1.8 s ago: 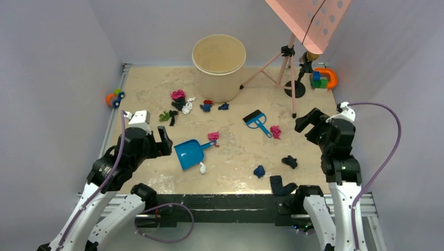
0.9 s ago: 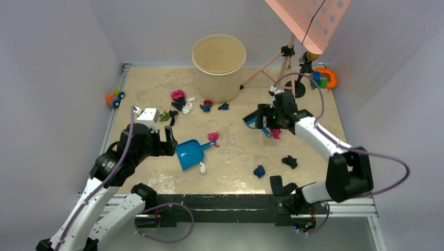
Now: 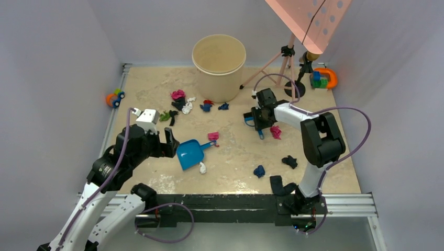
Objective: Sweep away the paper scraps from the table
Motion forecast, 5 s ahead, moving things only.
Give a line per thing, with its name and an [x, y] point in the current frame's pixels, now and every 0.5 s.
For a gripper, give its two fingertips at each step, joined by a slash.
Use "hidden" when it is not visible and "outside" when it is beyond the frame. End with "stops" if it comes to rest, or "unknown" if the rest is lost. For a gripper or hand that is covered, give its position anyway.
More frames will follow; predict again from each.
blue hand brush: [255, 123] [242, 115] [234, 114] [229, 120] [227, 122] [225, 121] [222, 111] [220, 96] [224, 96] [226, 96] [231, 98]
robot's left gripper: [158, 140]/[178, 142] [165, 140]/[185, 142] [201, 128]/[215, 122] [216, 120]/[226, 113] [222, 118]/[228, 113] [226, 118]/[227, 118] [215, 103]/[215, 103] [215, 91]/[215, 91] [223, 93]/[223, 93] stops
robot's right gripper: [256, 129]/[260, 128] [249, 127]/[251, 127] [237, 124]/[239, 123] [234, 129]/[236, 128] [233, 132]/[234, 131] [227, 136]/[239, 130] [239, 122]/[250, 121] [241, 112]/[243, 114] [237, 110]/[237, 111] [238, 108]/[237, 108] [239, 108]/[239, 108]

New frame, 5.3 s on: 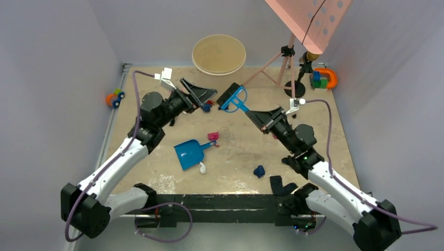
blue hand brush: [234, 99] [271, 116] [279, 132] [284, 119] [284, 121] [286, 123] [281, 124] [254, 126] [224, 144] [210, 158] [197, 137]
blue dustpan: [192, 153] [192, 153] [192, 153] [192, 153] [192, 153] [191, 149] [183, 130] [171, 105] [147, 101] [121, 96] [115, 97]
small white paper scrap: [203, 168] [203, 168] [203, 168] [203, 168] [203, 168] [203, 168] [203, 168] [203, 168] hidden hidden [227, 153]
robot's left gripper: [208, 96]/[216, 90] [177, 133]/[191, 121] [192, 154]/[201, 139] [207, 150]/[212, 134] [206, 154]/[211, 139] [209, 150]/[211, 142] [202, 139]/[203, 136] [180, 134]/[183, 132] [145, 127]/[149, 127] [129, 126]/[133, 125] [126, 126]/[131, 125]
robot's right gripper: [246, 112]/[247, 112] [275, 122]/[275, 122] [281, 134]/[282, 134] [289, 126]/[290, 126] [288, 129]/[289, 129] [290, 131]/[290, 131] [290, 131]/[291, 131] [266, 130]/[266, 130] [220, 153]/[220, 153] [213, 157]/[214, 157] [211, 137]/[212, 137]

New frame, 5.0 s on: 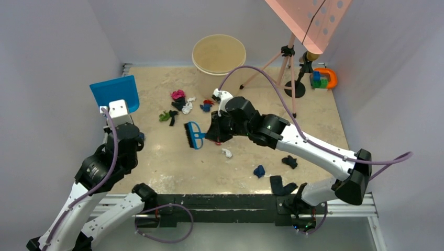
blue hand brush: [196, 135] [150, 144] [137, 139] [185, 124] [163, 111] [176, 118] [208, 118] [186, 104] [181, 107] [190, 112] [210, 115]
blue dustpan: [115, 97] [92, 105] [94, 105] [95, 103] [100, 101] [107, 99] stops
round pink paper scrap: [178, 94] [178, 94] [178, 94] [178, 94] [178, 94] [178, 94] [178, 94] [178, 94] [182, 95] [185, 98] [189, 103]
green paper scrap: [164, 116] [164, 116] hidden [164, 116] [164, 116] [167, 117] hidden [224, 128] hidden hidden hidden
thin black paper scrap: [173, 117] [173, 117] hidden [173, 117] [173, 117] [188, 121] [225, 130] [225, 130] hidden hidden [242, 141]
small dark blue paper scrap: hidden [223, 106] [223, 106] hidden hidden [223, 106] hidden hidden hidden [227, 106] [233, 105]
pink paper scrap with tail: [214, 137] [214, 137] [214, 137] [214, 137] [214, 137] [215, 138] [219, 139] [219, 139] [219, 139] [220, 139] [223, 139]
dark blue paper scrap: [139, 137] [139, 137] [139, 137] hidden [193, 130] [196, 132] [203, 136] stops
robot's left gripper: [126, 126]/[130, 125] [112, 129]/[116, 127] [114, 129]/[118, 127] [115, 129]/[119, 127] [119, 127]/[123, 126] [122, 126]/[127, 125] stops
robot's right gripper: [207, 136]/[207, 136] [160, 142]/[161, 142] [147, 138]/[147, 138] [187, 125]/[187, 125] [172, 112]/[173, 112] [179, 121]/[180, 121] [220, 122]/[220, 122] [187, 103]/[187, 104] [174, 105]/[174, 105] [199, 118]/[200, 118] [217, 122]/[218, 123]

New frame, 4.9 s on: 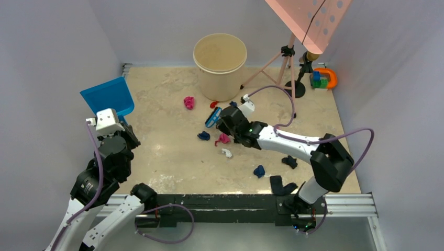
blue hand brush: [214, 117] [176, 97] [196, 109] [231, 118] [205, 109] [215, 112] [216, 115] [201, 133] [222, 135] [223, 149] [239, 122]
blue dustpan: [109, 100] [109, 100] [110, 101] [112, 100] [118, 98] [127, 98] [132, 98] [135, 98] [138, 98] [142, 98] [166, 102]
round pink paper scrap: [189, 103] [189, 103] [197, 101] [217, 108] hidden hidden hidden hidden hidden hidden [233, 108]
green paper scrap: hidden hidden [241, 137] [241, 137] [241, 137] [241, 137] [241, 137] [241, 137] [243, 136] [246, 136] [256, 132]
thin black paper scrap: [242, 141] [242, 141] [243, 141] [243, 141] [243, 141] [243, 141] [243, 141] [243, 141] [245, 141] [247, 141] [253, 141]
red paper scrap: [214, 104] hidden hidden [231, 105] hidden hidden hidden hidden hidden [241, 105] hidden
small dark blue paper scrap: [233, 105] [233, 105] [233, 105] [234, 104] hidden hidden hidden [246, 102] hidden [246, 102] hidden
pink paper scrap with tail: [223, 139] [223, 139] [223, 139] [223, 139] [223, 139] [223, 139] [223, 139] [224, 139] [230, 138] [230, 138] [245, 130]
small white paper scrap: [227, 153] [227, 153] [227, 153] [227, 153] [227, 153] [227, 153] [227, 153] [227, 153] [227, 153] [227, 153] [248, 141]
dark blue paper scrap: [203, 136] [203, 136] [203, 136] [203, 136] [203, 136] [203, 136] [203, 136] [203, 136] hidden hidden [237, 123]
robot's left gripper: [125, 127]/[130, 125] [125, 127]/[130, 125] [126, 127]/[130, 126] [127, 127]/[132, 125] [132, 126]/[136, 125] [137, 126]/[141, 125] [140, 126]/[145, 125] [143, 126]/[147, 125] [145, 126]/[149, 125] [147, 125]/[151, 125] [164, 128]/[168, 128]
robot's right gripper: [218, 122]/[219, 123] [183, 104]/[184, 104] [203, 112]/[204, 112] [239, 119]/[240, 120] [205, 111]/[206, 111] [225, 114]/[225, 114] [222, 116]/[222, 116] [210, 132]/[211, 132] [235, 122]/[235, 122] [229, 147]/[229, 147] [245, 122]/[245, 122]

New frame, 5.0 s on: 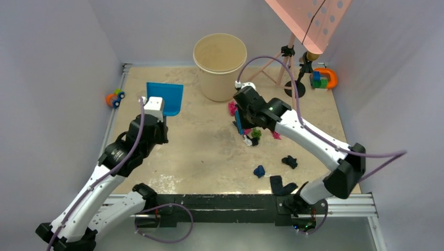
blue hand brush: [239, 122] [247, 117] [251, 116] [252, 115] [252, 114] [252, 114] [270, 122] [286, 146] [296, 158] [267, 138] [278, 161]
blue dustpan: [164, 101] [197, 124] [209, 130] [209, 131] [210, 131] [210, 132] [212, 128] [211, 132] stops
crumpled black paper scrap: [289, 162] [289, 162] [289, 162] [289, 162] [289, 162] [289, 162] [289, 162] [289, 162] [296, 166] [254, 152] [250, 150]
robot's left gripper: [163, 127]/[167, 128] [190, 147]/[193, 147] [197, 147]/[208, 148] [191, 145]/[209, 148] [193, 143]/[207, 147] [199, 144]/[204, 145] [201, 142]/[205, 142] [199, 146]/[202, 147] stops
robot's right gripper: [244, 123]/[245, 123] [253, 121]/[253, 121] [258, 123]/[259, 123] [260, 122]/[261, 122] [260, 122]/[261, 122] [262, 122]/[262, 122] [273, 121]/[274, 121] [286, 141]/[286, 141] [296, 154]/[296, 154] [269, 137]/[270, 137] [284, 161]/[285, 161]

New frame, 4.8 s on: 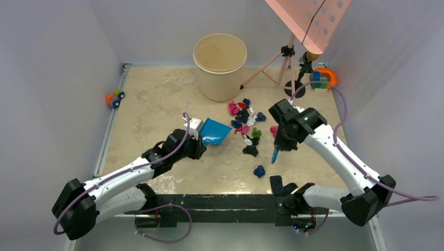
blue hand brush: [275, 153] [278, 170] [260, 146] [249, 132] [254, 157] [252, 159] [241, 125] [204, 166] [229, 151] [243, 144] [247, 153]
blue dustpan: [214, 132] [214, 132] [214, 132] [212, 131] [199, 126] [180, 124] [175, 125] [170, 126] [175, 127] [194, 129] [209, 134]
small white paper scrap: [248, 141] [248, 141] hidden hidden [245, 132] [244, 132] [244, 132] hidden hidden hidden [243, 132]
dark blue paper scrap: [259, 171] [254, 170] [228, 166] [207, 162] [207, 162] [207, 162] [207, 162] [207, 162] hidden [236, 149] [236, 148]
crumpled black paper scrap: [250, 150] [250, 150] hidden hidden [236, 141] [235, 137] [233, 137] hidden hidden [234, 136] [234, 136]
large bent black paper scrap: [282, 187] [278, 184] [260, 170] [246, 159] [245, 158] [244, 151] [245, 152] [246, 152] [248, 152] [252, 153] [255, 153]
robot's left gripper: [202, 147]/[205, 148] [202, 146]/[205, 147] [202, 147]/[205, 148] [202, 147]/[205, 148] [190, 140]/[194, 141] [177, 141]/[180, 141] [174, 142]/[177, 142] [170, 142]/[174, 142] [173, 143]/[176, 142] [183, 143]/[187, 143] [200, 147]/[203, 148]
robot's right gripper: [280, 149]/[281, 149] [287, 173]/[287, 173] [269, 164]/[270, 164] [257, 126]/[258, 126] [265, 157]/[266, 157] [260, 161]/[261, 161] [252, 124]/[253, 124] [209, 160]/[209, 159] [229, 148]/[229, 148] [249, 134]/[250, 134] [252, 156]/[252, 156]

